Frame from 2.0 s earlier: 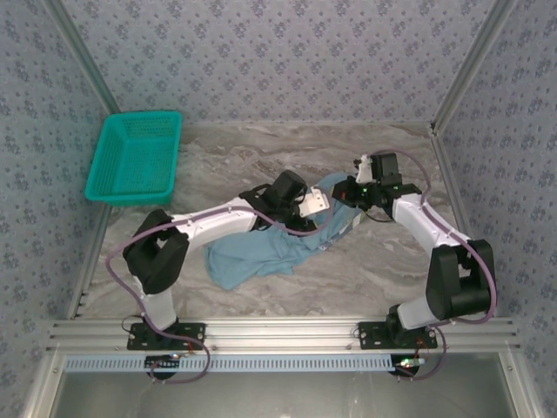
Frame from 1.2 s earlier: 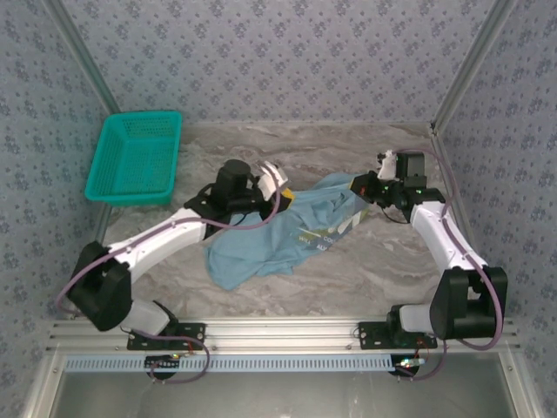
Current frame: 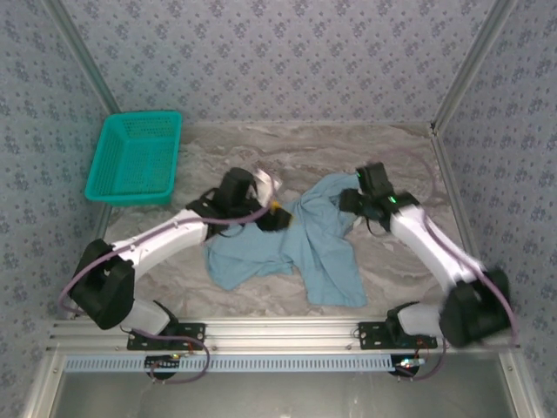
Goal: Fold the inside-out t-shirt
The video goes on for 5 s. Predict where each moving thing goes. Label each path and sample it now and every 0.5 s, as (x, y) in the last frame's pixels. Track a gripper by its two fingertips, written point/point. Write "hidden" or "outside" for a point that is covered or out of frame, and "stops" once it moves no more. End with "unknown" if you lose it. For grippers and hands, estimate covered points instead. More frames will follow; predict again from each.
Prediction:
light blue t-shirt: (293, 239) (291, 205) (288, 171) (282, 150) (267, 178) (258, 194) (258, 194) (258, 194) (263, 199) (268, 204) (267, 206)
robot's left gripper: (281, 210)/(293, 218) (228, 231)/(244, 229) (235, 203)/(235, 203) (201, 210)/(208, 208) (224, 214)/(243, 212) (259, 204)/(276, 204) (270, 202)/(287, 203) (291, 203)/(297, 204) (284, 204)/(284, 204) (262, 239)/(266, 241) (290, 211)/(303, 222)
robot's right gripper: (346, 201)/(365, 204) (317, 188)/(337, 187) (334, 153)/(334, 153) (343, 169)/(352, 168) (329, 201)/(347, 204) (315, 204)/(320, 204) (319, 225)/(324, 224) (334, 188)/(347, 192) (345, 168)/(345, 168) (327, 194)/(327, 194) (319, 205)/(319, 205)

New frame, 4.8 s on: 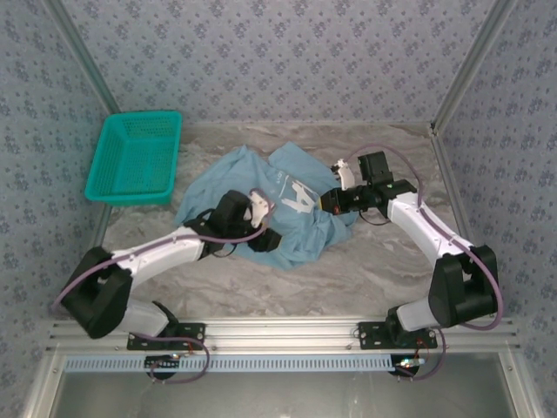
robot's left gripper: (267, 228)/(280, 238) (311, 211)/(316, 217) (313, 208)/(313, 208) (302, 204)/(302, 204) (301, 203)/(301, 203) (280, 194)/(280, 194) (283, 204)/(296, 208) (296, 218)/(310, 220) (302, 197)/(302, 197) (300, 202)/(300, 202) (298, 208)/(298, 208)
robot's right gripper: (319, 204)/(319, 204) (324, 205)/(324, 205) (343, 191)/(352, 190) (316, 222)/(325, 219) (306, 222)/(314, 221) (320, 209)/(320, 209) (317, 207)/(317, 207) (317, 207)/(317, 207) (337, 206)/(337, 206) (340, 212)/(347, 212) (317, 221)/(337, 210)

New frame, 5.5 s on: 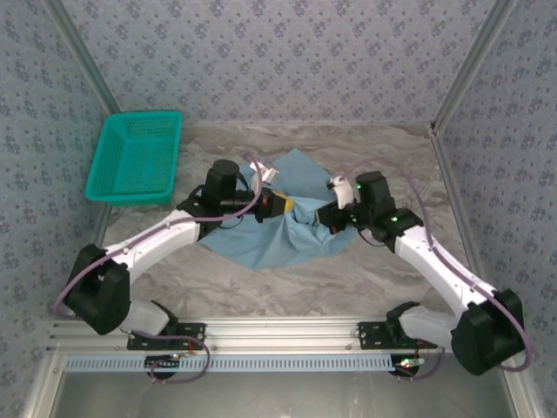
robot's left gripper: (291, 203)/(291, 203) (277, 193)/(286, 197) (292, 207)/(299, 216) (305, 206)/(309, 212) (308, 211)/(308, 212) (306, 208)/(306, 208) (303, 191)/(303, 191) (301, 192)/(301, 192) (300, 187)/(300, 187) (269, 183)/(281, 189) (297, 199)/(302, 208)
robot's right gripper: (316, 213)/(317, 212) (312, 201)/(313, 201) (312, 198)/(312, 198) (313, 198)/(313, 198) (315, 198)/(315, 198) (323, 196)/(330, 196) (326, 204)/(339, 197) (301, 213)/(306, 207) (299, 208)/(299, 208) (307, 197)/(307, 196) (306, 195)/(306, 194)

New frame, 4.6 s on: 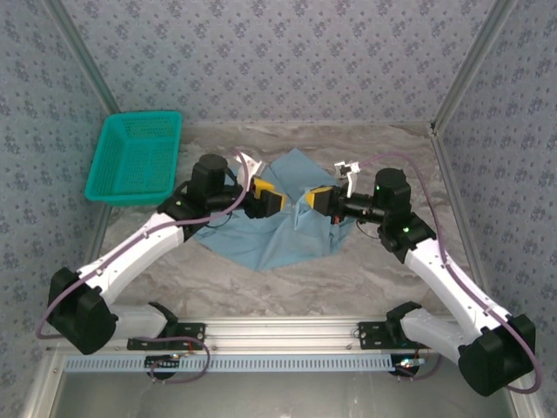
robot's left gripper: (274, 189)/(285, 198) (301, 202)/(302, 203) (294, 208)/(294, 208) (295, 210)/(295, 210) (295, 211)/(295, 211) (295, 211)/(295, 211) (295, 210)/(295, 210) (295, 210)/(295, 210) (295, 211)/(295, 211) (295, 212)/(295, 212) (282, 195)/(292, 209)
robot's right gripper: (306, 196)/(307, 196) (306, 194)/(307, 194) (326, 193)/(336, 189) (324, 188)/(330, 188) (311, 189)/(315, 191) (308, 189)/(309, 189) (320, 196)/(327, 194) (314, 212)/(326, 198) (310, 208)/(320, 192) (311, 200)/(312, 199) (321, 194)/(322, 194)

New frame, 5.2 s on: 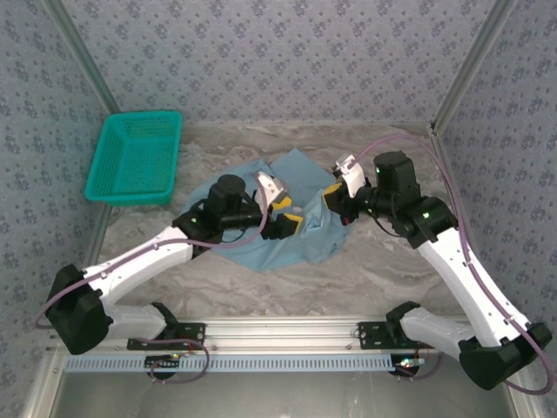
light blue t-shirt: (271, 214) (271, 214) (270, 213) (273, 219) (276, 224) stops
robot's left gripper: (291, 203)/(301, 219) (307, 194)/(324, 210) (297, 199)/(303, 203) (311, 221)/(311, 221) (314, 230)/(314, 238) (316, 226)/(323, 233) (319, 225)/(330, 234) (322, 225)/(324, 227) (310, 221)/(310, 221) (274, 198)/(278, 200) (277, 214)/(291, 222)
robot's right gripper: (323, 196)/(323, 195) (321, 197)/(321, 197) (328, 196)/(328, 196) (333, 199)/(334, 199) (343, 196)/(343, 196) (338, 197)/(339, 197) (338, 198)/(339, 198) (340, 200)/(340, 200) (330, 192)/(330, 192) (320, 198)/(321, 198) (303, 208)/(304, 208)

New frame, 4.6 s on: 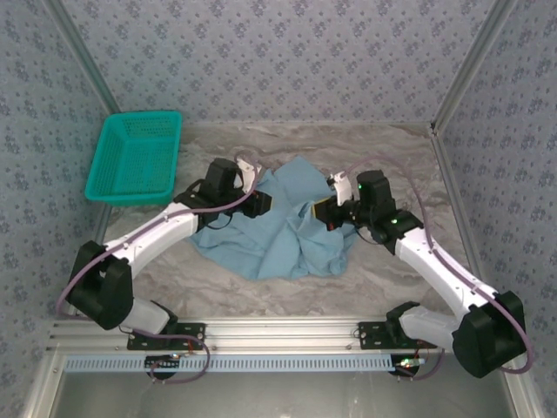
robot's left gripper: (264, 198)/(271, 201) (279, 216)/(294, 224) (280, 206)/(296, 214) (274, 199)/(276, 199) (265, 198)/(265, 198) (264, 205)/(264, 205) (270, 185)/(270, 185) (278, 184)/(278, 184) (249, 189)/(261, 191) (211, 197)/(229, 196) (222, 188)/(242, 187)
robot's right gripper: (313, 207)/(313, 207) (303, 207)/(304, 207) (303, 206)/(304, 206) (308, 204)/(308, 204) (327, 200)/(328, 200) (321, 204)/(322, 204) (347, 190)/(347, 189) (354, 178)/(354, 178) (354, 198)/(354, 198) (345, 256)/(362, 254) (353, 209)/(371, 213)

